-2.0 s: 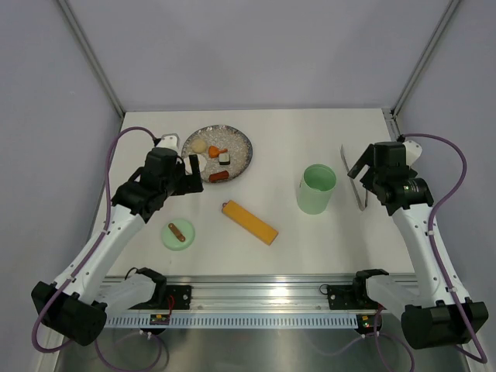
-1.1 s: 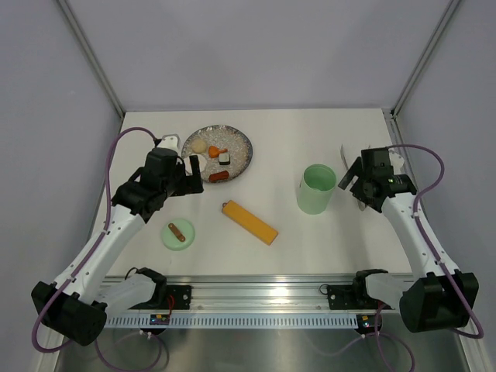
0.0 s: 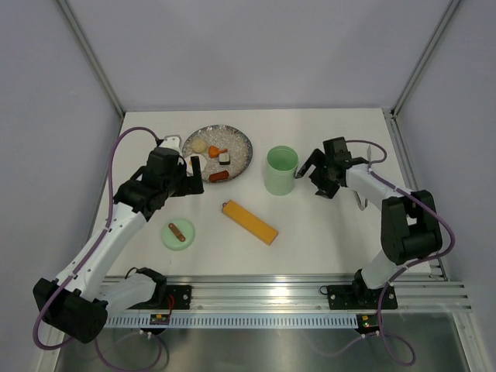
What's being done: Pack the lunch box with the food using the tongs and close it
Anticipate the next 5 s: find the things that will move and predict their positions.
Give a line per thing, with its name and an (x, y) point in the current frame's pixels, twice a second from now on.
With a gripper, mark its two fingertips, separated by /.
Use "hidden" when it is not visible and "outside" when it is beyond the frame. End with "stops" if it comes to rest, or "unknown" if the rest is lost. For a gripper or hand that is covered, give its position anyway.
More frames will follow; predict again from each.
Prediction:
metal tongs: (357, 176) (357, 176) (357, 176) (349, 181) (332, 192) (321, 203) stops
robot's left gripper: (173, 185)/(201, 182) (172, 185)/(201, 183) (172, 185)/(201, 183) (172, 185)/(201, 182) (173, 185)/(201, 183) (176, 183)/(205, 182) (200, 188)/(229, 195) (278, 198)/(301, 214) (302, 198)/(323, 214) (306, 202)/(325, 218) (308, 202)/(327, 216)
robot's right gripper: (298, 177)/(316, 192) (331, 167)/(354, 178) (348, 184)/(365, 189) (350, 188)/(350, 188) (322, 199)/(322, 199) (299, 203)/(310, 208) (330, 175)/(350, 187) (366, 177)/(384, 195) (366, 181)/(384, 200) stops

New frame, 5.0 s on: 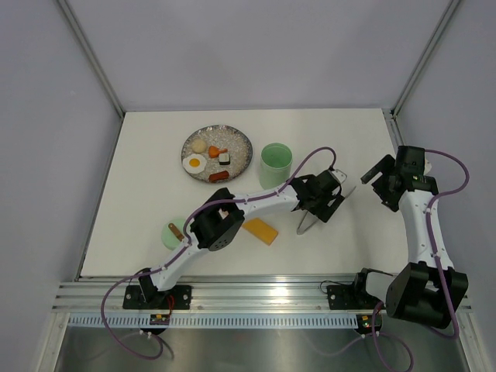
metal tongs: (322, 204) (315, 210) (294, 208) (272, 216) (253, 208) (213, 179) (213, 165) (215, 163) (217, 163) (218, 164) (218, 167)
robot's left gripper: (308, 202)/(326, 216) (311, 211)/(315, 214) (296, 197)/(300, 200) (268, 217)/(275, 224) (252, 211)/(260, 217) (204, 183)/(214, 185) (209, 171)/(218, 171) (210, 167)/(221, 166) (211, 166)/(223, 165) (212, 168)/(224, 167) (213, 173)/(223, 172)

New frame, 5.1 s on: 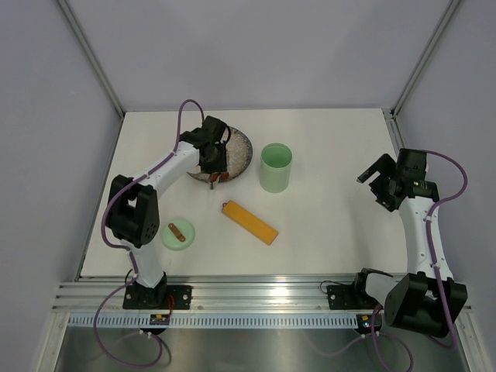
metal tongs: (219, 167) (218, 158) (240, 158) (250, 164) (256, 164) (256, 164) (256, 164) (257, 165) (256, 165) (240, 166) (216, 171)
black and white sushi piece: hidden hidden (261, 141) (270, 149) (274, 151) (274, 151) (274, 151) hidden hidden hidden hidden
robot's left gripper: (213, 173)/(222, 172) (214, 160)/(223, 161) (233, 159)/(243, 161) (245, 165)/(254, 168) (251, 166)/(259, 169) (251, 167)/(260, 169) (250, 166)/(261, 169) (250, 167)/(262, 170) (253, 167)/(261, 169) (224, 150)/(229, 151) (204, 172)/(214, 172)

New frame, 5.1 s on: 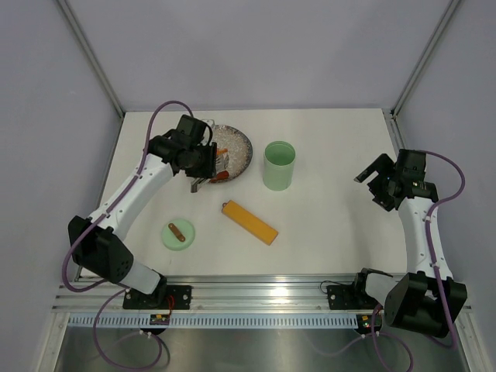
metal tongs: (210, 173) (211, 179) (212, 184) (212, 182) (213, 180) (212, 173) (210, 164) (204, 161) (198, 168) (200, 171) (202, 174)
robot's left gripper: (206, 175)/(215, 176) (209, 188)/(217, 189) (210, 190)/(218, 191) (211, 185)/(219, 186) (212, 185)/(219, 186) (212, 178)/(219, 179) (208, 169)/(216, 170) (196, 163)/(205, 163) (189, 171)/(204, 173) (194, 172)/(209, 175) (195, 178)/(207, 180)

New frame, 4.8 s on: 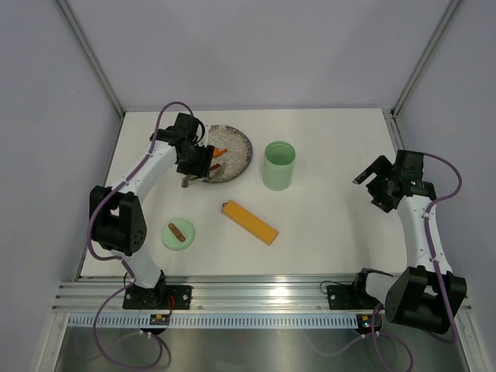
metal tongs: (201, 173) (202, 174) (203, 170) (204, 156) (207, 167) (209, 169) (206, 164) (177, 160) (151, 168) (156, 184) (157, 187)
red sausage: (212, 170) (212, 170) (214, 163) (217, 149) (218, 163) (216, 171) stops
robot's left gripper: (194, 176)/(208, 178) (199, 179)/(205, 180) (203, 174)/(204, 175) (204, 157)/(205, 157) (208, 171)/(209, 172) (205, 173)/(215, 174) (202, 167)/(212, 168) (169, 161)/(181, 160) (143, 174)/(154, 170) (149, 192)/(163, 185) (146, 195)/(165, 186)

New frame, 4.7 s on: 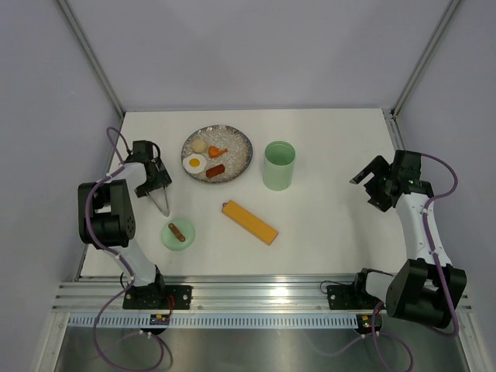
metal tongs: (157, 187) (157, 187) (157, 185) (153, 154) (183, 155) (198, 165) (201, 168) (201, 172) (201, 176) stops
robot's left gripper: (147, 194)/(165, 185) (146, 197)/(166, 188) (152, 194)/(163, 189) (141, 156)/(147, 153) (181, 160)/(188, 160) (192, 166)/(205, 170) (192, 168)/(204, 173) (191, 174)/(203, 178) (189, 177)/(201, 181) (191, 180)/(204, 185) (195, 182)/(203, 185)

